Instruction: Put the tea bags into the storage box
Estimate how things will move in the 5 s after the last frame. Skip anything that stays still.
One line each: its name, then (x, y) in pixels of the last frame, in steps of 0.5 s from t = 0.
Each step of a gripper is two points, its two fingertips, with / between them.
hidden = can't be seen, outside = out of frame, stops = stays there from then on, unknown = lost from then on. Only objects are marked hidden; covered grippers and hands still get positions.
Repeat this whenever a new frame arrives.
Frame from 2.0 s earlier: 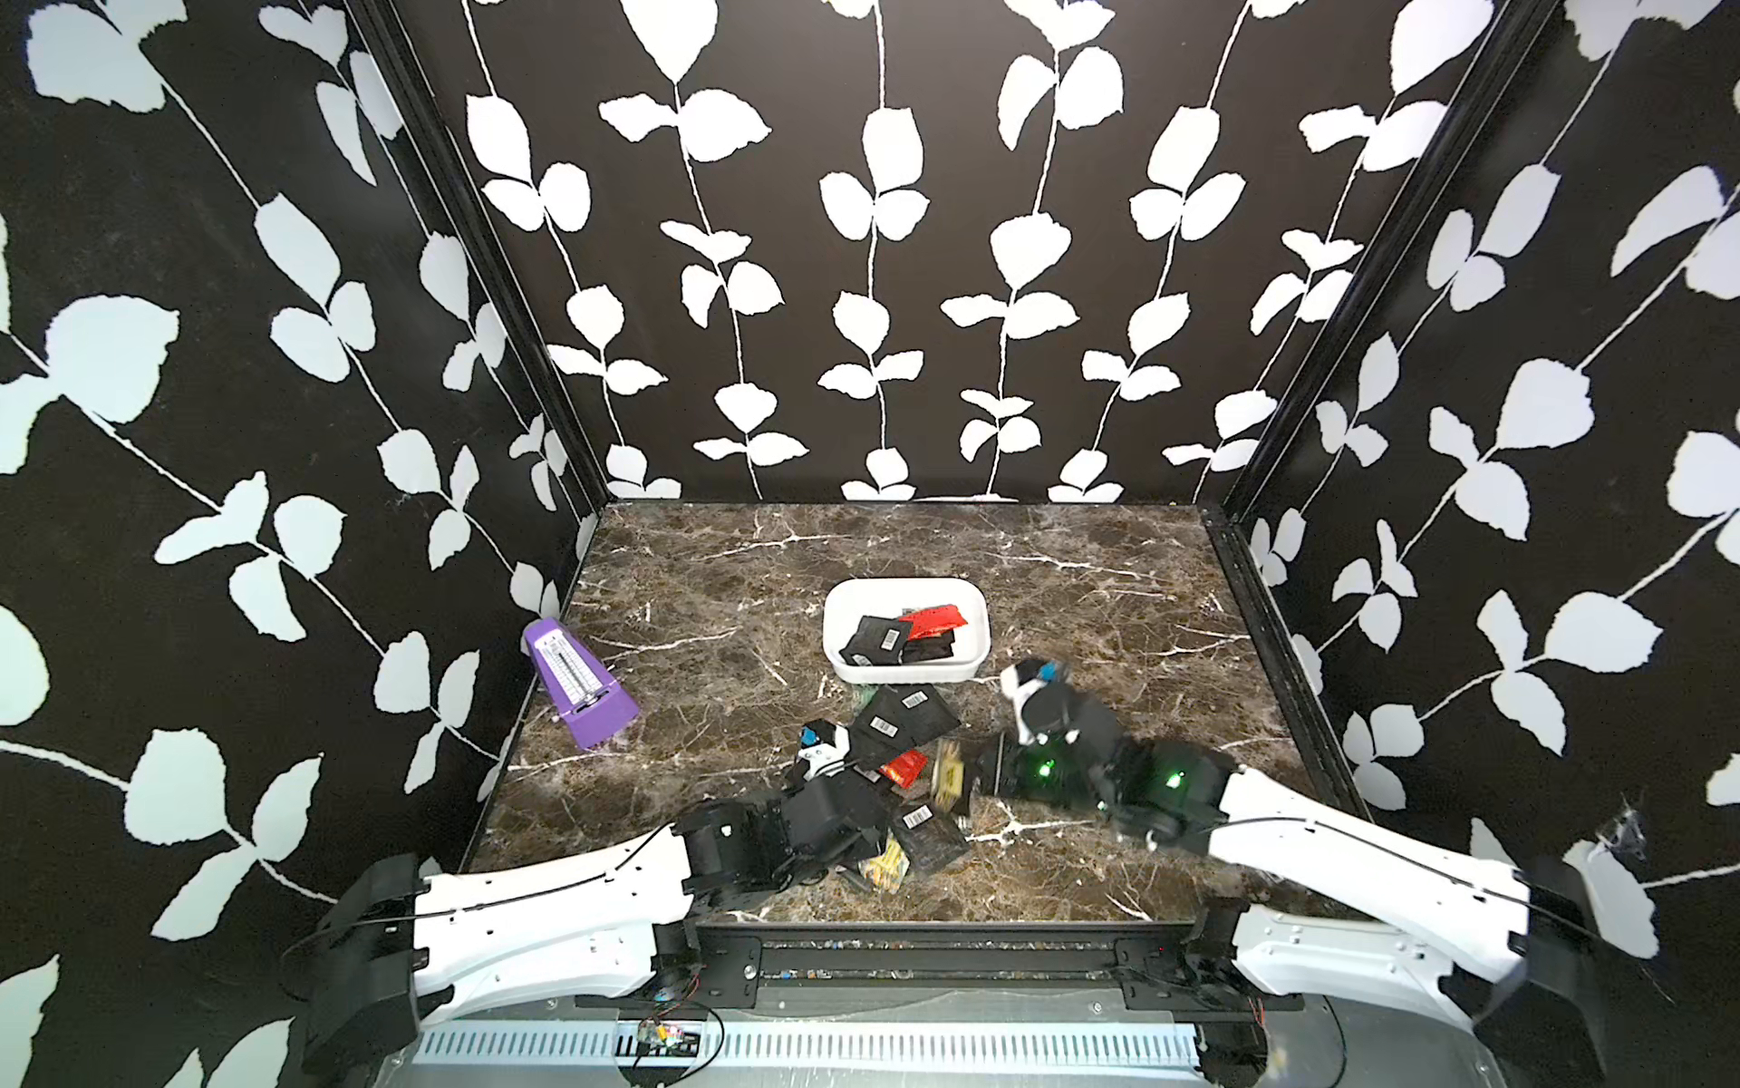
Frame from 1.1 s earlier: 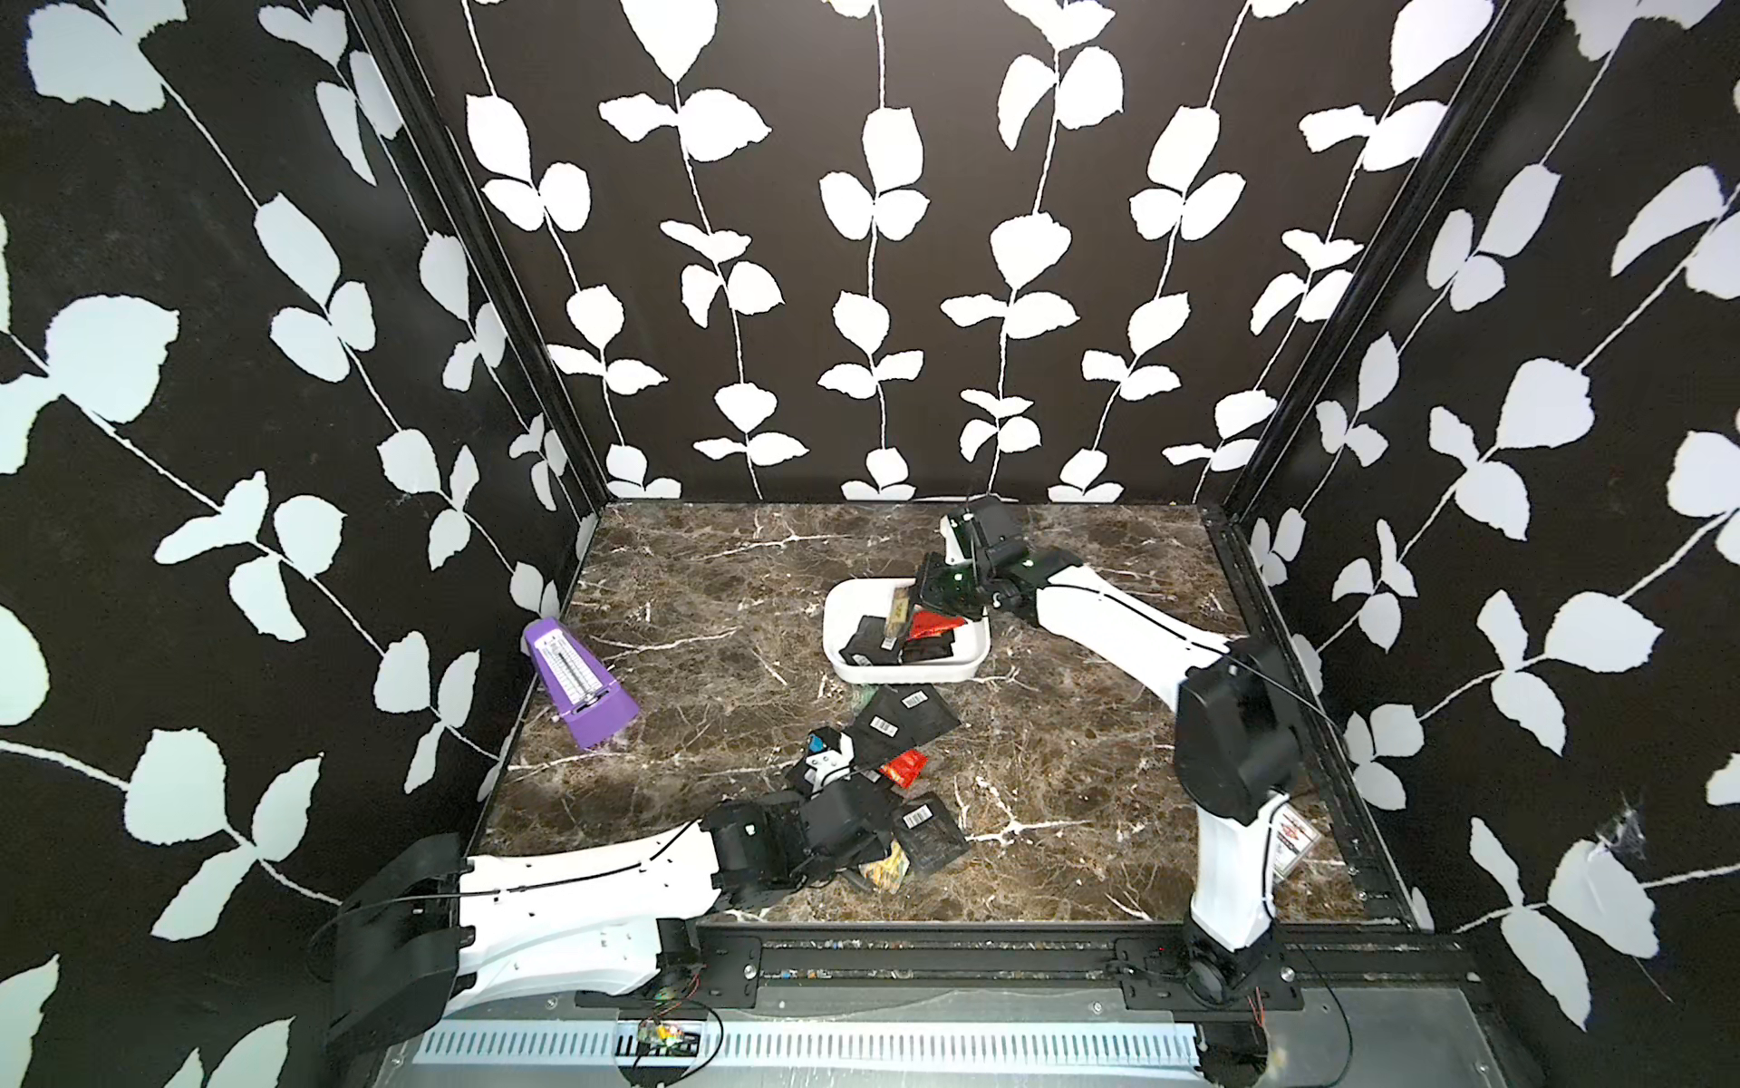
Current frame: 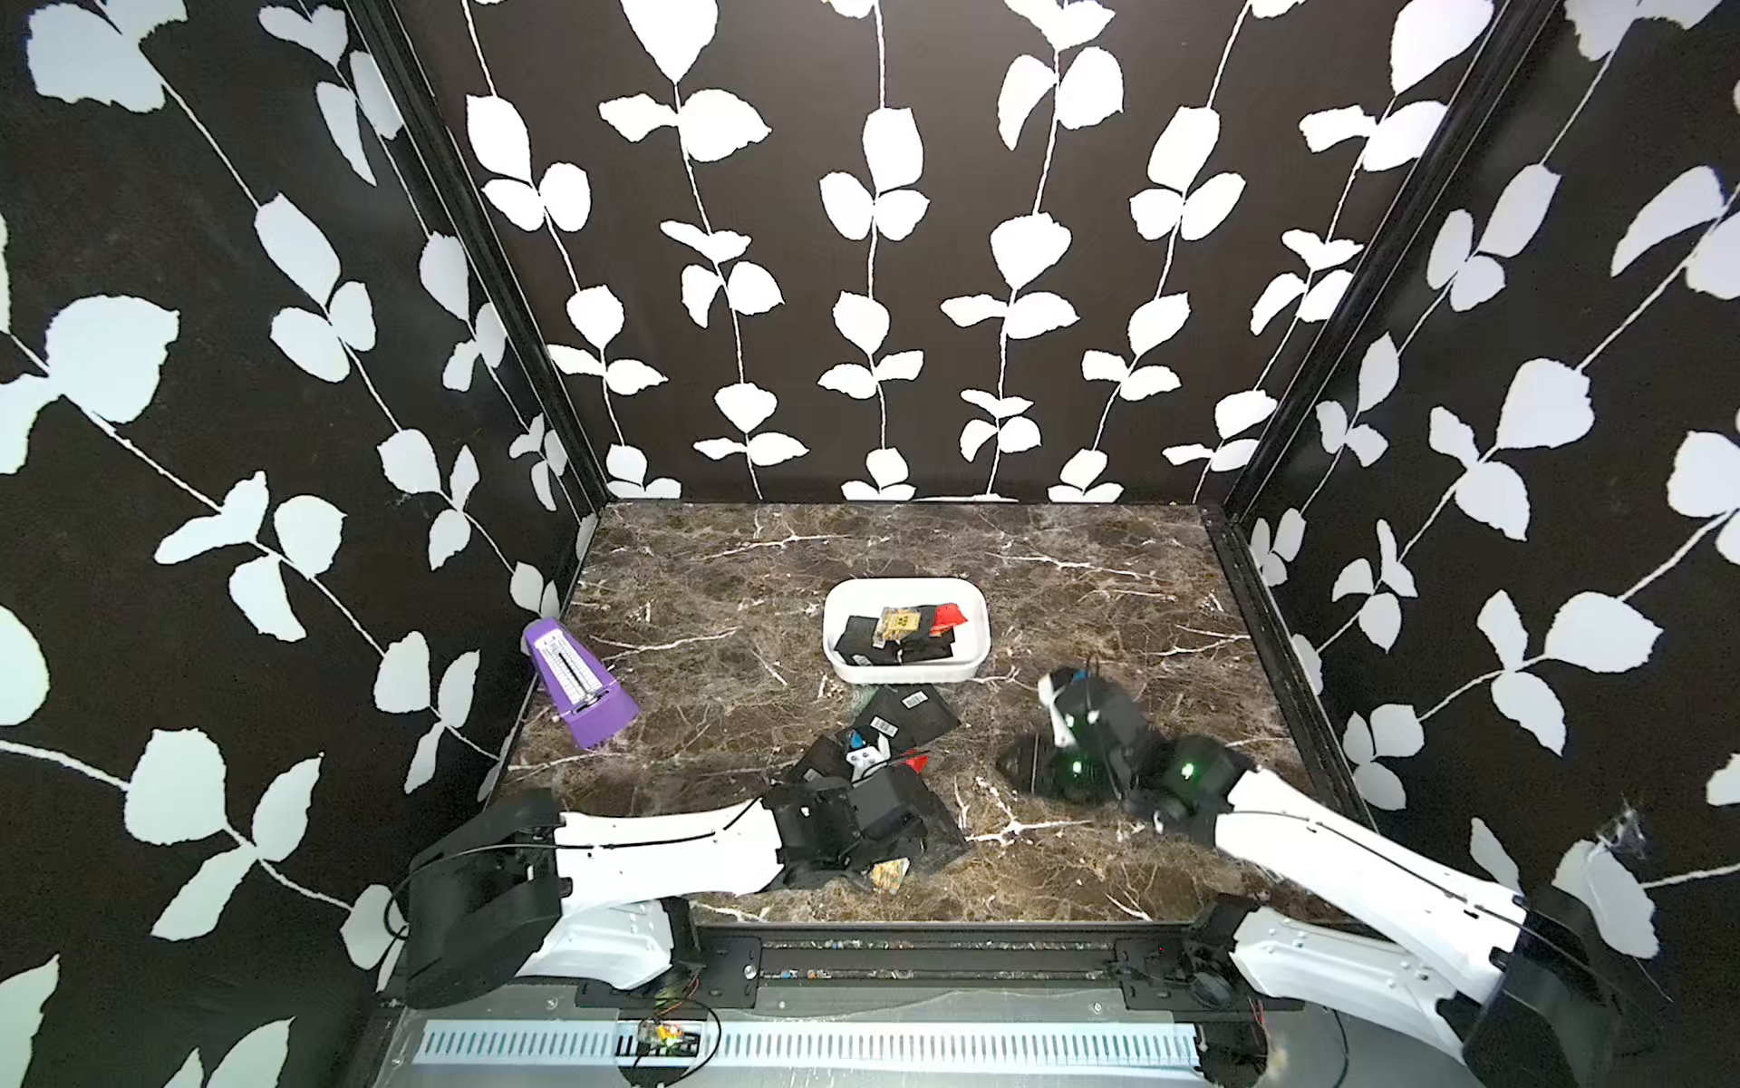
black tea bag: (927, 832) (928, 830) (930, 827) (930, 827) (930, 827) (932, 825) (942, 784) (941, 689) (925, 630) (918, 639) (916, 645)
robot's left gripper: (915, 821)/(915, 821) (915, 837)/(916, 837) (909, 843)/(909, 843) (911, 843)/(911, 843) (911, 842)/(911, 842) (913, 842)/(913, 842) (908, 813)/(923, 810) (830, 793)/(853, 786) (817, 801)/(842, 793) (827, 799)/(849, 793) (844, 797)/(861, 793)
robot's right gripper: (997, 761)/(1021, 768) (960, 811)/(984, 818) (947, 825)/(972, 832) (945, 829)/(969, 835) (942, 829)/(955, 833) (949, 833)/(949, 833) (954, 804)/(954, 804) (960, 675)/(960, 675) (926, 618)/(926, 618) (949, 596)/(974, 605) (969, 725)/(994, 734)

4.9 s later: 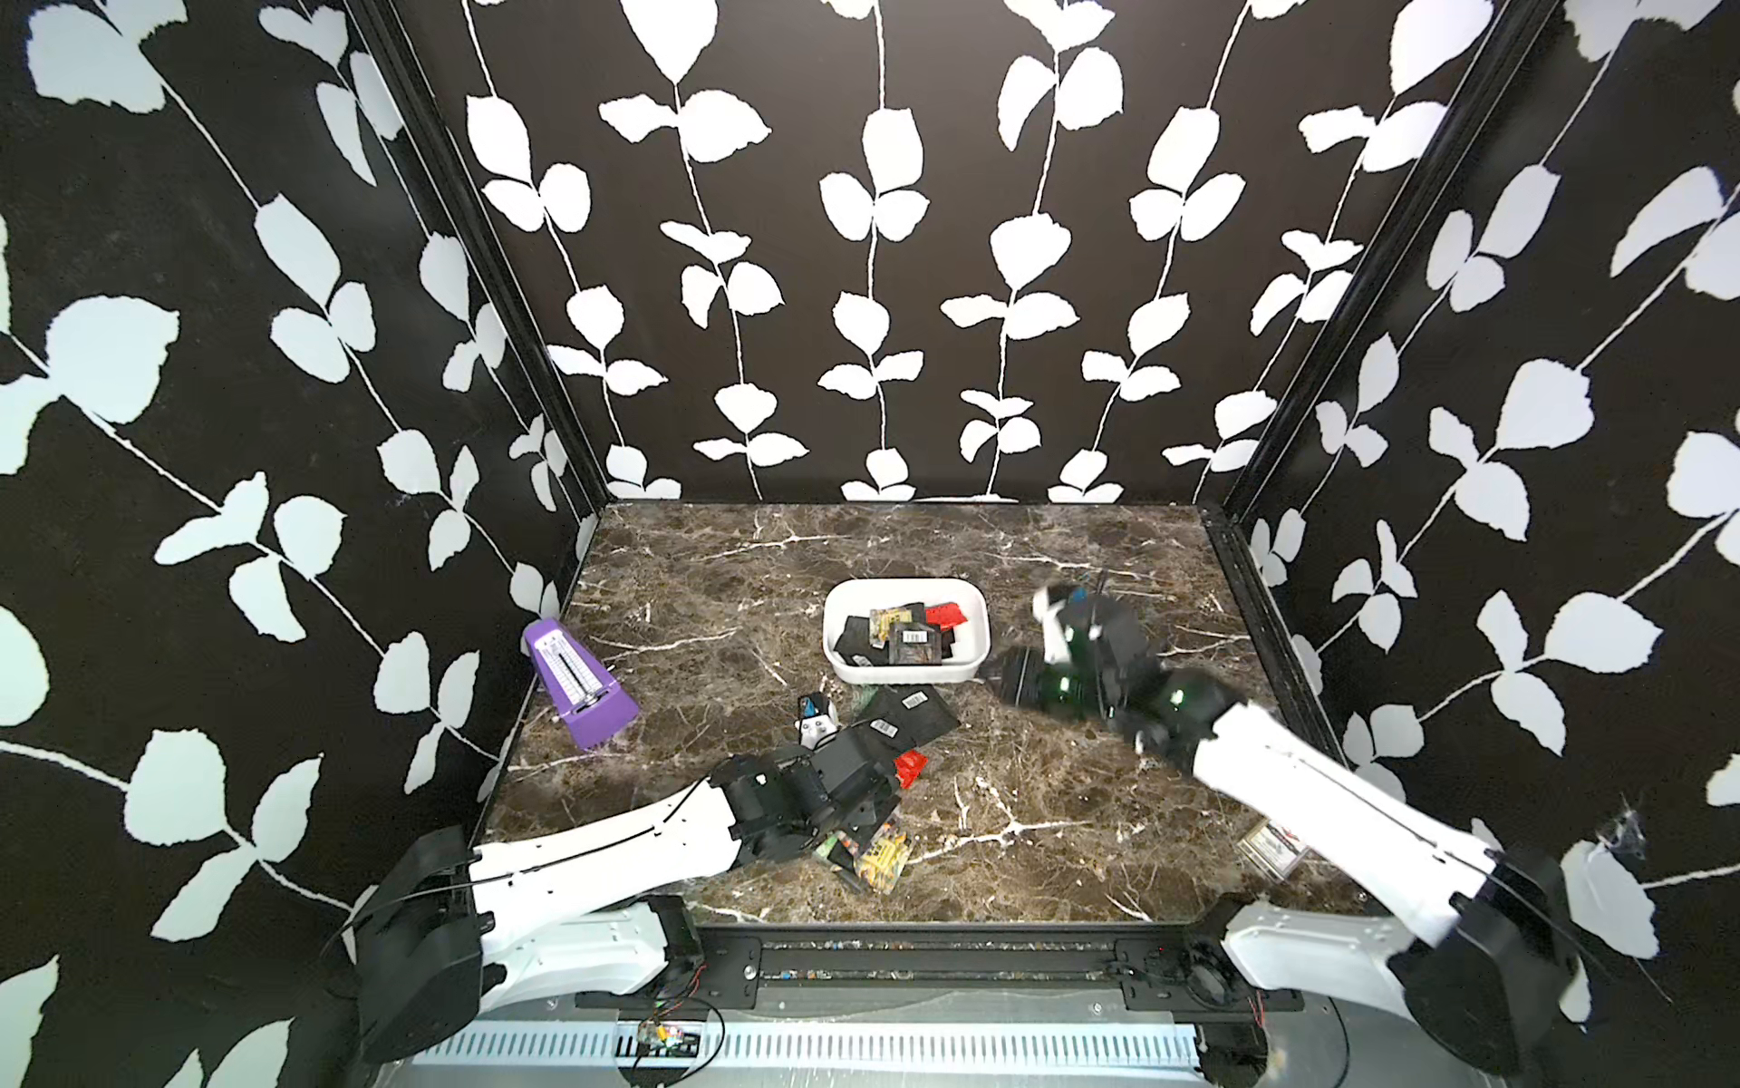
black tea bag: (865, 819) (865, 819) (867, 816) (869, 814) (870, 813) (871, 813) (872, 813) (888, 811) (926, 795) (935, 711) (903, 633)
robot's right gripper: (978, 671)/(1004, 681) (930, 796)/(953, 806) (882, 787)/(901, 797) (876, 789)/(893, 801) (880, 781)/(894, 791) (884, 786)/(891, 791) (888, 792)/(888, 792) (898, 787)/(899, 787) (928, 785)/(928, 785) (964, 692)/(964, 692) (897, 595)/(897, 595)

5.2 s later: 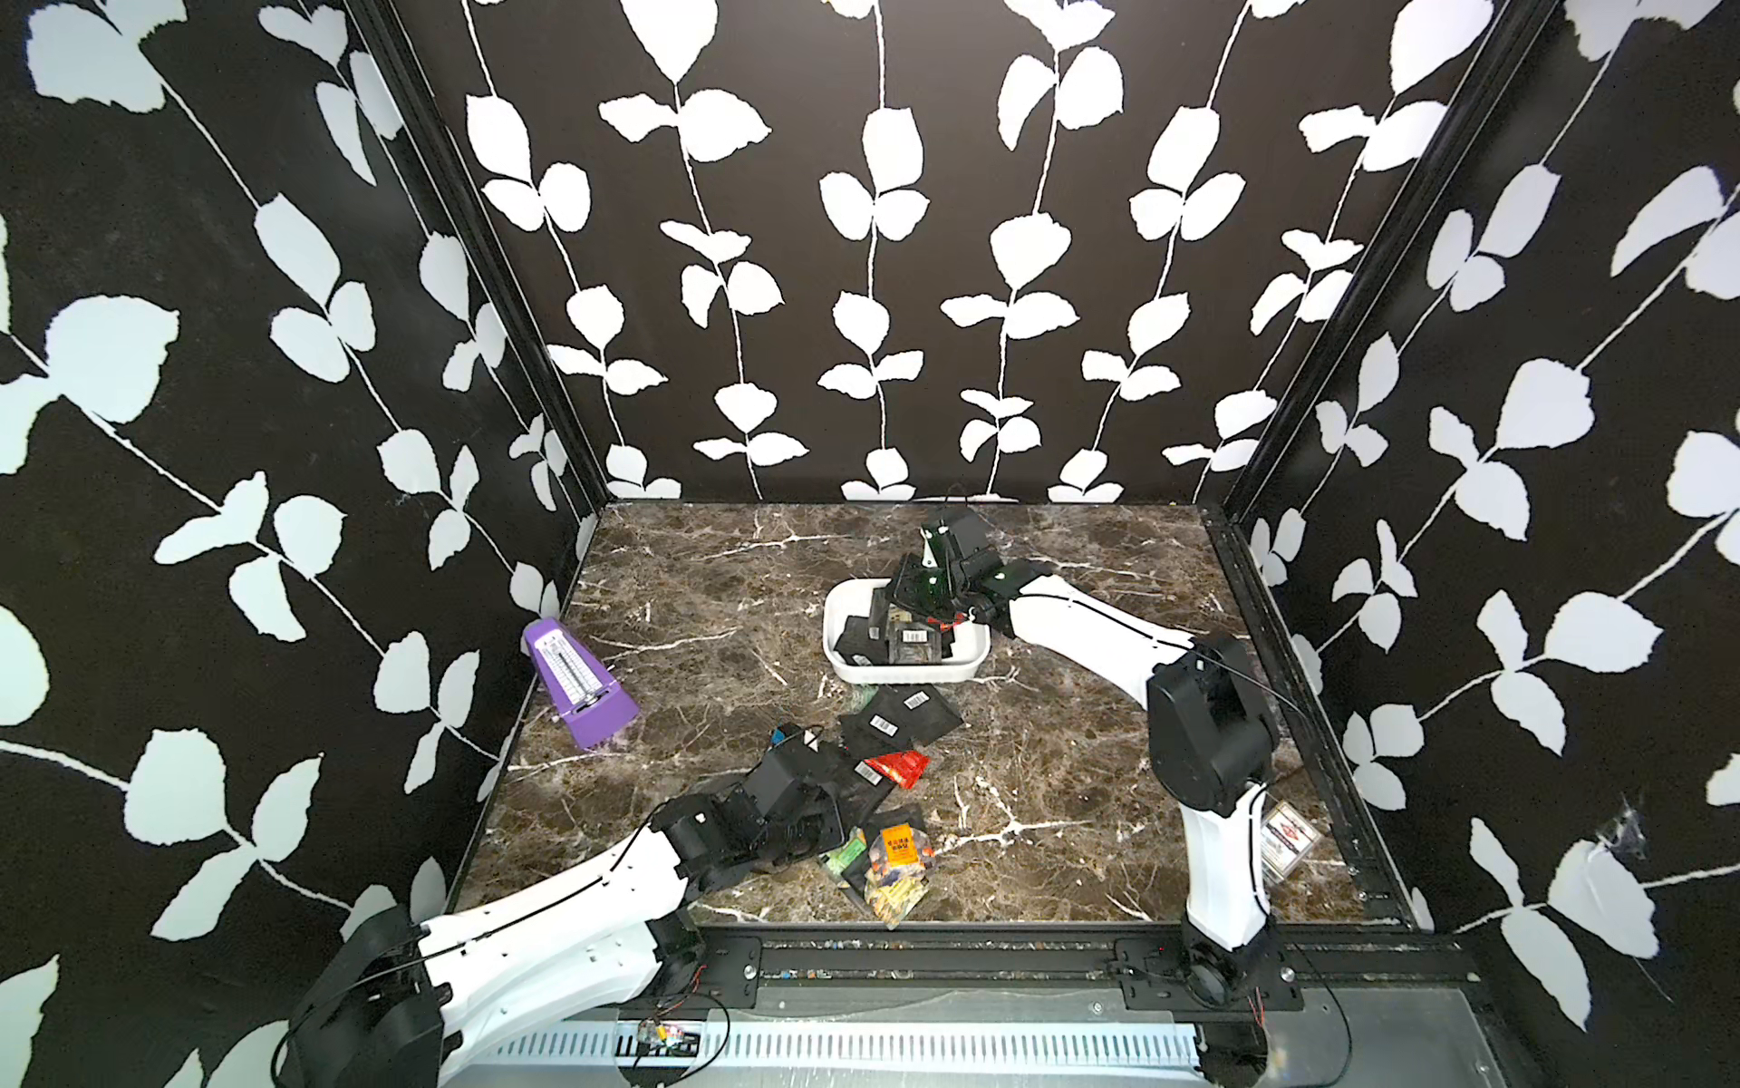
tea bag with orange label: (900, 843) (900, 843) (900, 843) (901, 843) (902, 843) (903, 843) (915, 832) (954, 725) (925, 632) (899, 625) (900, 636)
robot's left gripper: (849, 819)/(856, 816) (866, 838)/(867, 838) (878, 839)/(879, 839) (882, 849)/(882, 849) (881, 851)/(881, 851) (880, 852)/(880, 852) (880, 839)/(888, 837) (845, 815)/(878, 808) (823, 835)/(863, 824) (837, 859)/(875, 848) (843, 882)/(869, 873)
robot's right gripper: (888, 587)/(888, 587) (939, 586)/(964, 596) (972, 807)/(998, 814) (929, 834)/(954, 840) (915, 839)/(937, 845) (917, 843)/(924, 845) (926, 833)/(926, 833) (992, 715)/(992, 715) (922, 607)/(922, 607) (907, 599)/(933, 607) (977, 651)/(1003, 656)

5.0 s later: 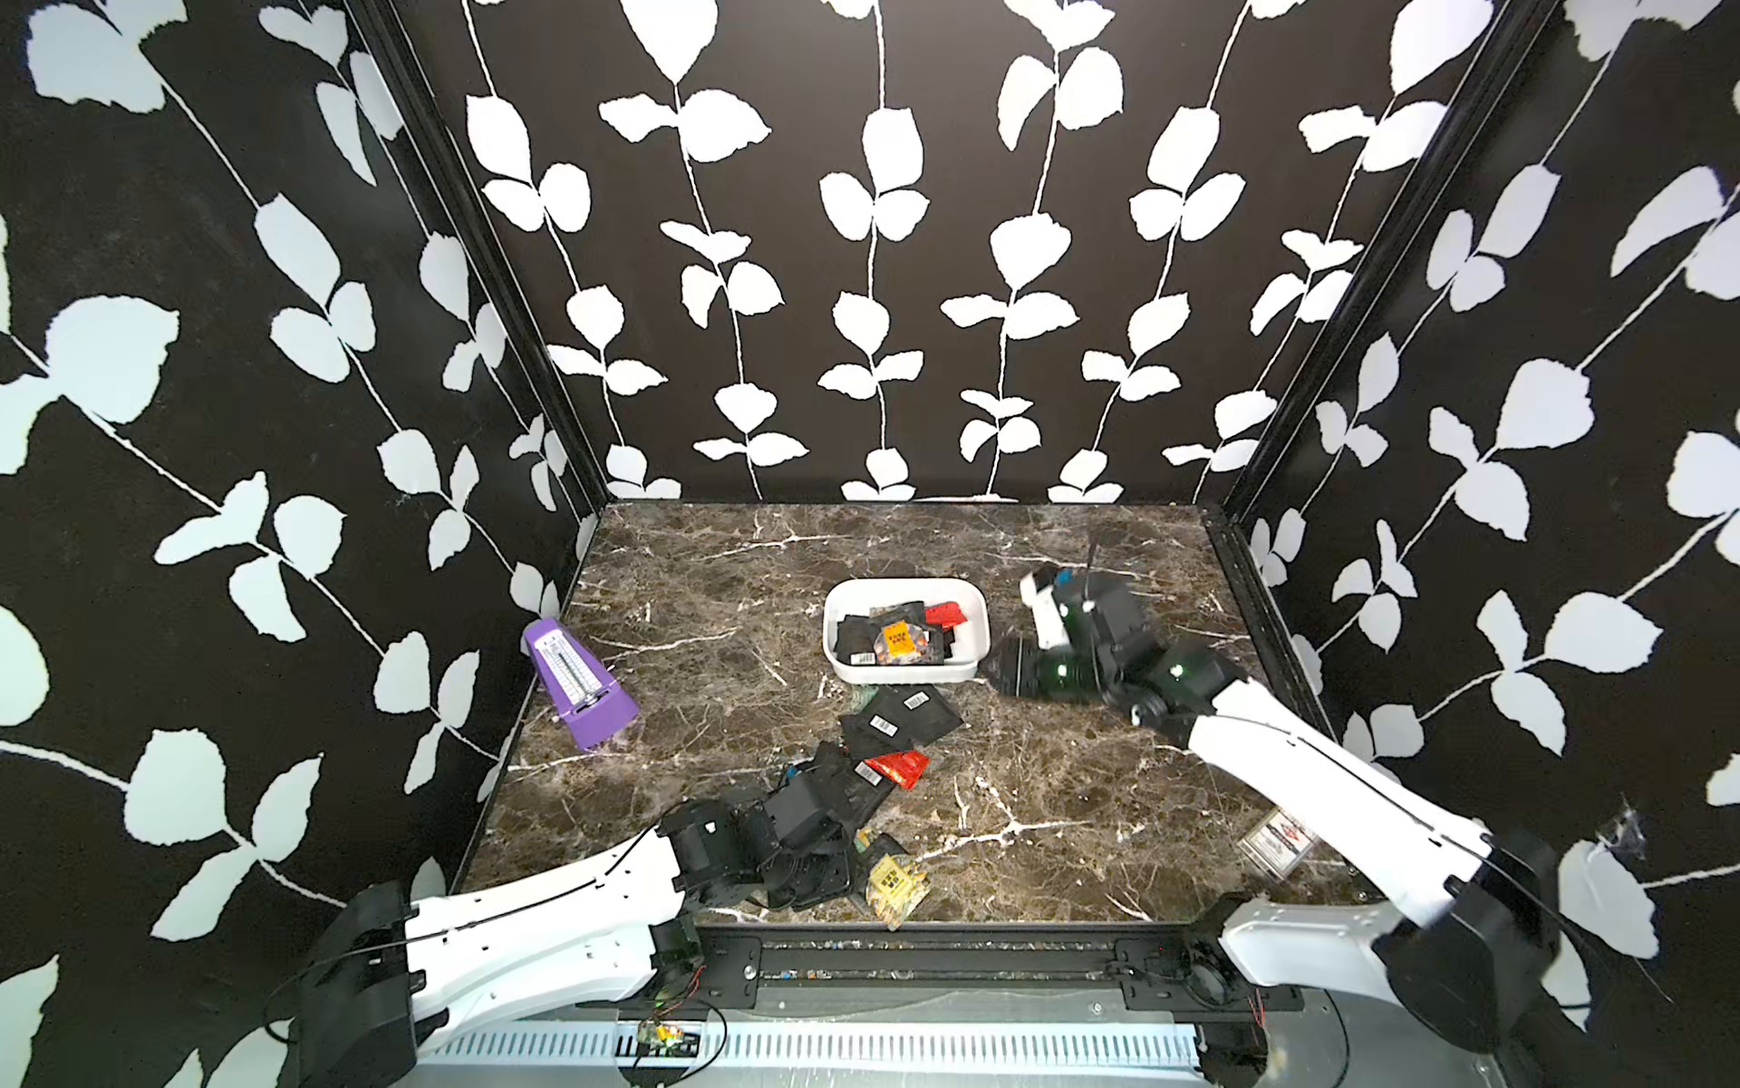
tea bag with yellow patterned label: (892, 887) (894, 887) (896, 887) (899, 887) (900, 887) (900, 887) (902, 883) (909, 873) (923, 786) (940, 671) (913, 634)
robot's left gripper: (844, 883)/(868, 875) (868, 899)/(872, 898) (878, 894)/(878, 894) (876, 897)/(876, 897) (880, 895)/(880, 895) (881, 895)/(881, 895) (884, 894)/(885, 894) (883, 893)/(883, 893) (871, 828)/(891, 823) (818, 845)/(857, 833) (819, 865)/(858, 852)
robot's right gripper: (977, 665)/(1004, 669) (970, 829)/(995, 832) (934, 864)/(953, 866) (922, 873)/(941, 874) (919, 877)/(941, 879) (915, 877)/(935, 879) (916, 878)/(927, 879) (927, 879)/(927, 879) (960, 782)/(960, 782) (961, 669)/(961, 669) (930, 614)/(931, 615)

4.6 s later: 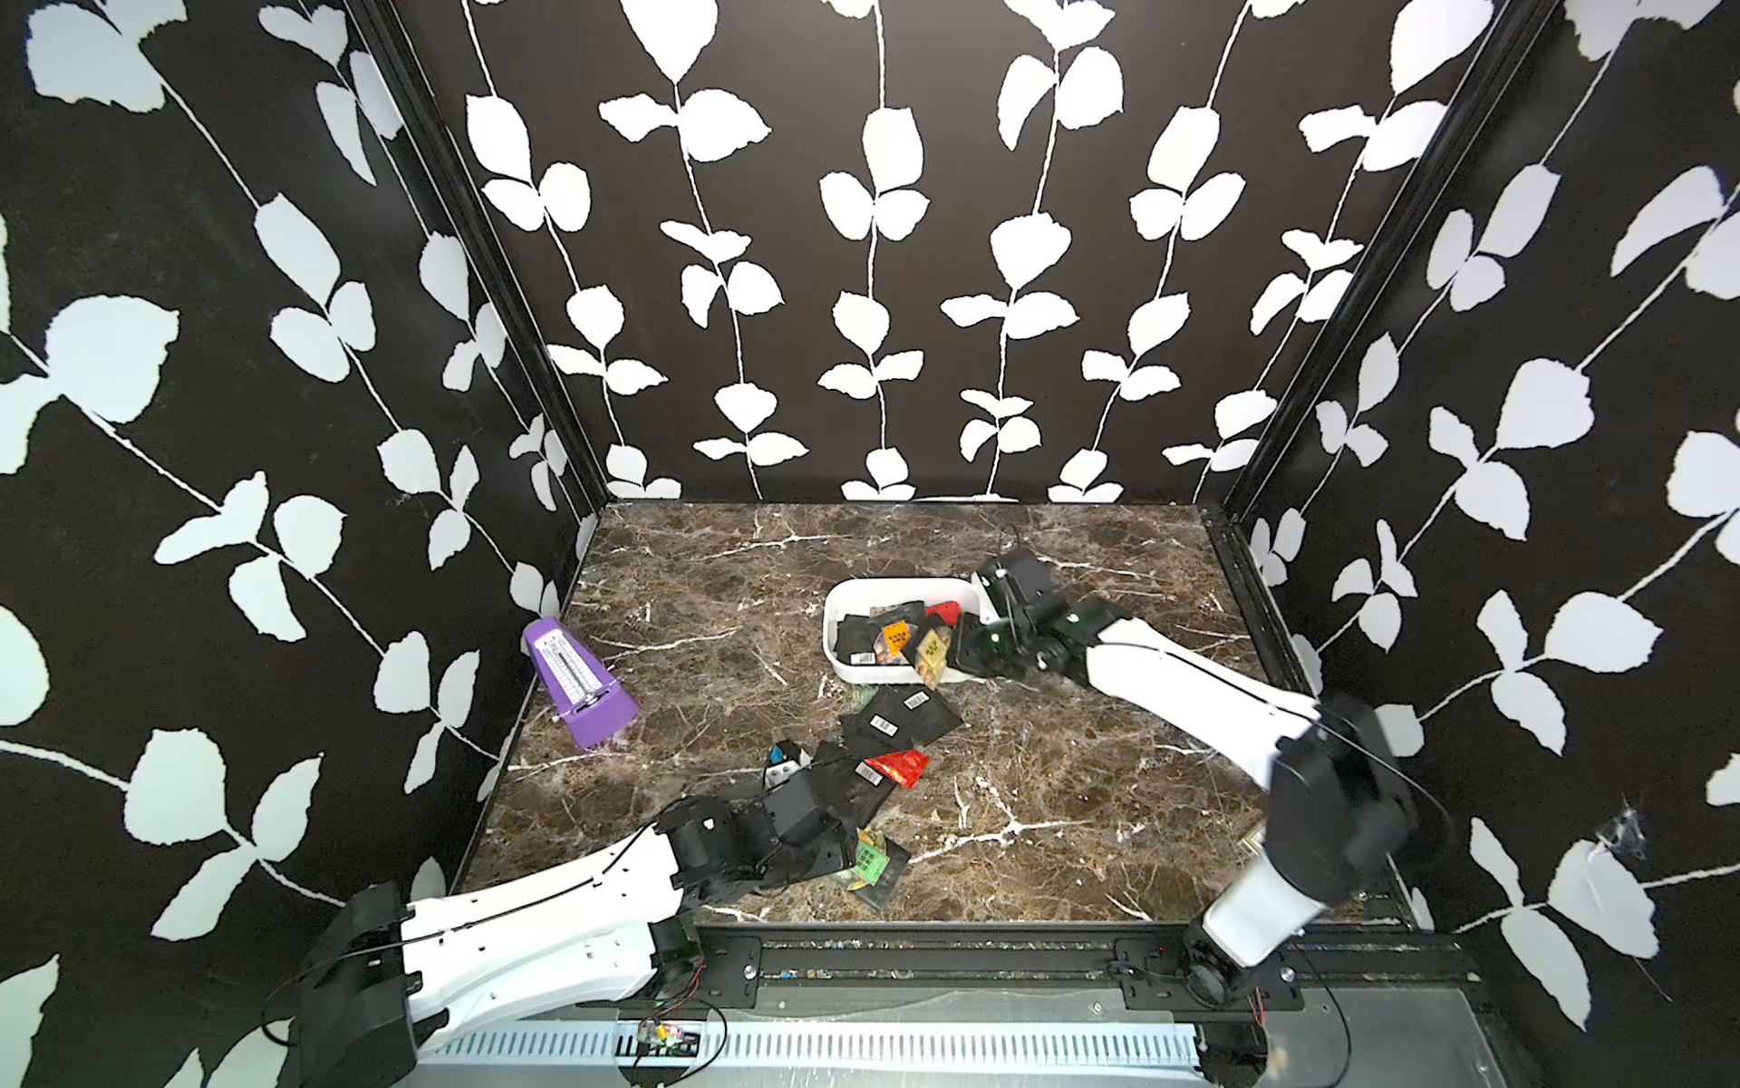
tea bag with yellow patterned label: (932, 650) (905, 628) (893, 640) stops
tea bag with green label: (875, 865) (875, 865) (885, 855) (902, 834) (905, 830) (908, 832) (908, 834) (908, 835) (908, 835) (916, 827) (945, 734)
robot's left gripper: (815, 849)/(855, 837) (824, 867)/(860, 856) (837, 870)/(866, 861) (875, 863)/(902, 857) (871, 831)/(884, 828) (887, 835)/(887, 835) (879, 845)/(879, 844) (882, 846)/(883, 846) (883, 847)/(883, 847) (880, 846)/(883, 845) (839, 787)/(866, 781)
robot's right gripper: (947, 652)/(947, 652) (930, 615)/(942, 620) (974, 628)/(1000, 635) (990, 789)/(1016, 796) (967, 802)/(993, 808) (932, 812)/(957, 817) (923, 811)/(947, 817) (913, 813)/(936, 819) (912, 815)/(928, 820) (932, 815)/(932, 815) (973, 735)/(973, 735)

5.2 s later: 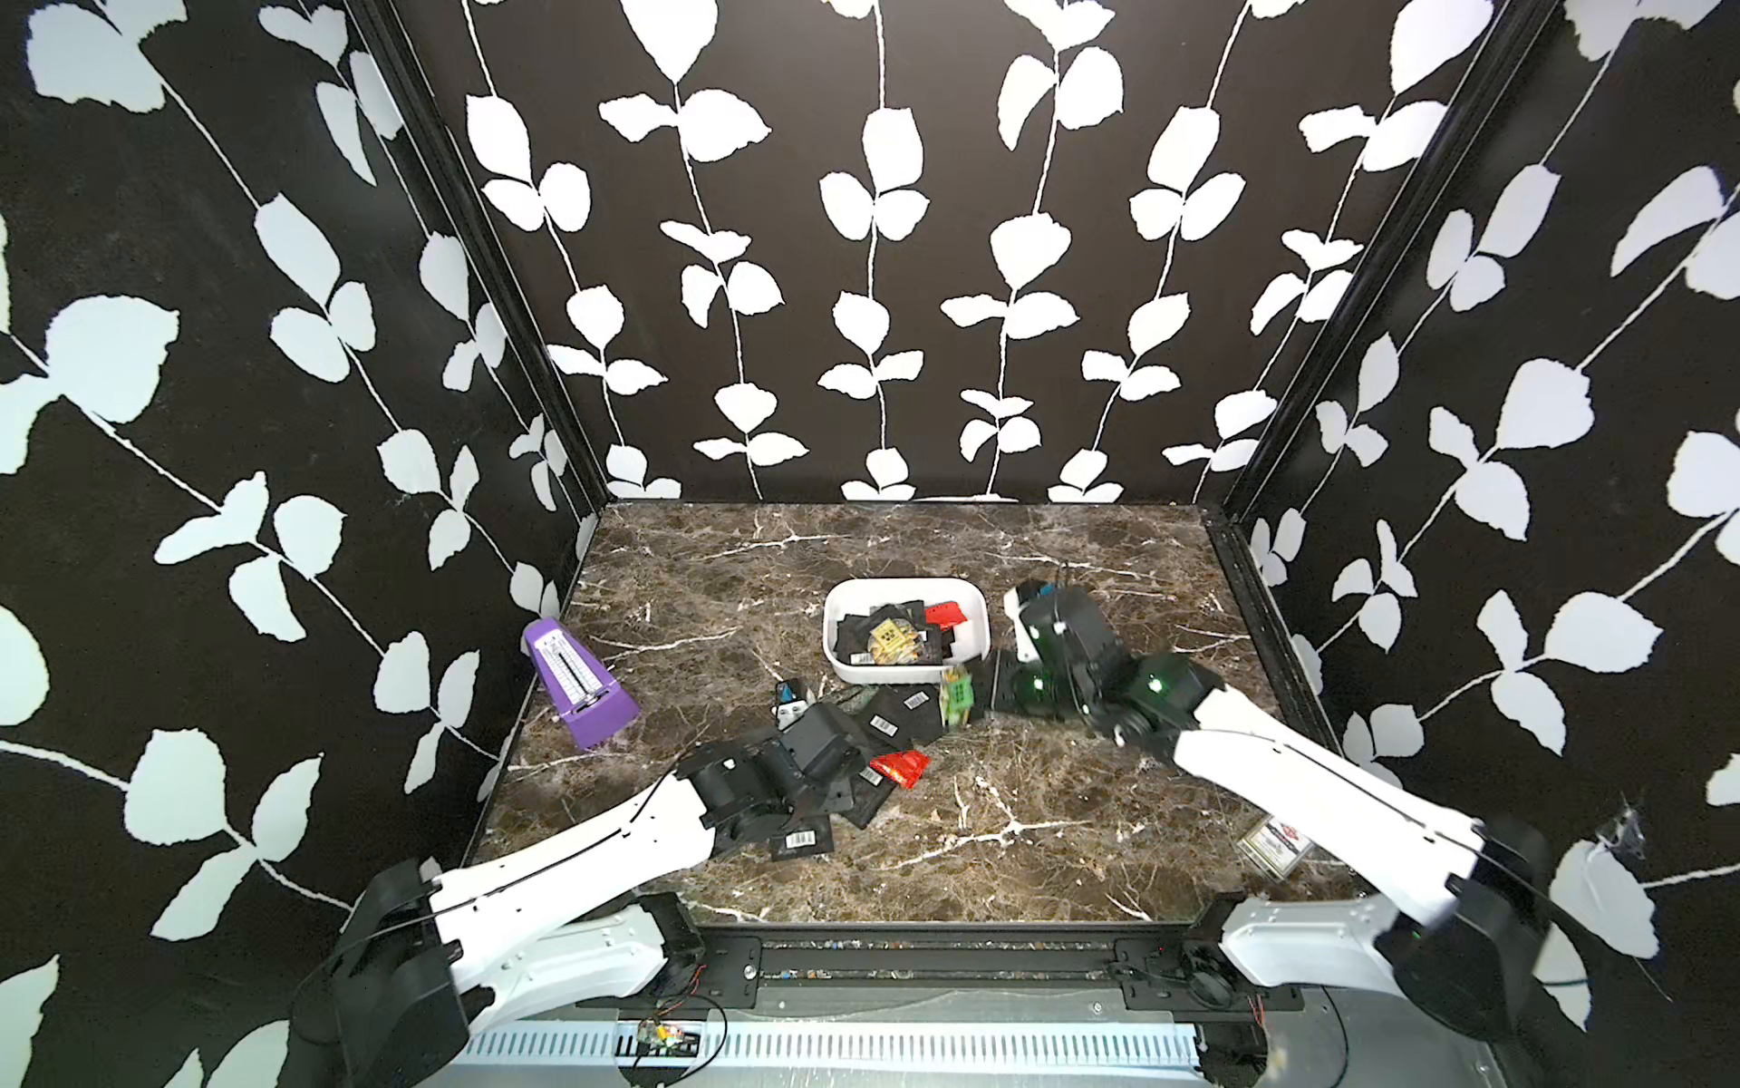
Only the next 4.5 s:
tea bag with green label: (957, 696) (941, 671) (926, 646) (916, 631) stops
robot's left gripper: (814, 780)/(847, 772) (788, 802)/(825, 791) (796, 801)/(826, 792) (821, 794)/(834, 790) (855, 778)/(861, 776) (860, 775)/(866, 773) (853, 788)/(858, 786) stops
robot's right gripper: (973, 679)/(973, 679) (934, 608)/(934, 608) (938, 593)/(959, 601) (983, 682)/(1006, 689) (946, 780)/(968, 789) (925, 771)/(946, 783) (917, 763)/(932, 774) (912, 760)/(918, 766) (925, 765)/(925, 765) (957, 724)/(957, 724)

